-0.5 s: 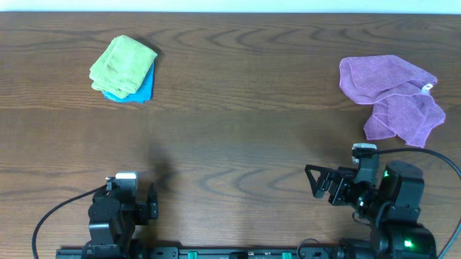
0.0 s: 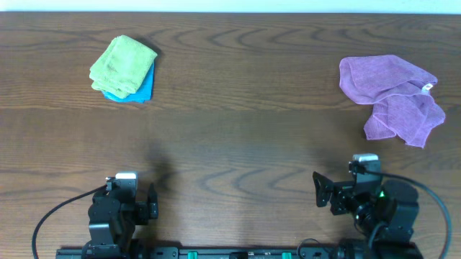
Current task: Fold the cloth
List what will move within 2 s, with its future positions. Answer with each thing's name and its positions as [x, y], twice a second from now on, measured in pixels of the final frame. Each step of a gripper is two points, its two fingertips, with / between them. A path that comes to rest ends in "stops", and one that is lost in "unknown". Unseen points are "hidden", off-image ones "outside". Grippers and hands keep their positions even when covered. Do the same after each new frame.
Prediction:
robot's right gripper: [314, 175]/[350, 171] [313, 183]/[349, 176] [313, 184]/[348, 180] stops

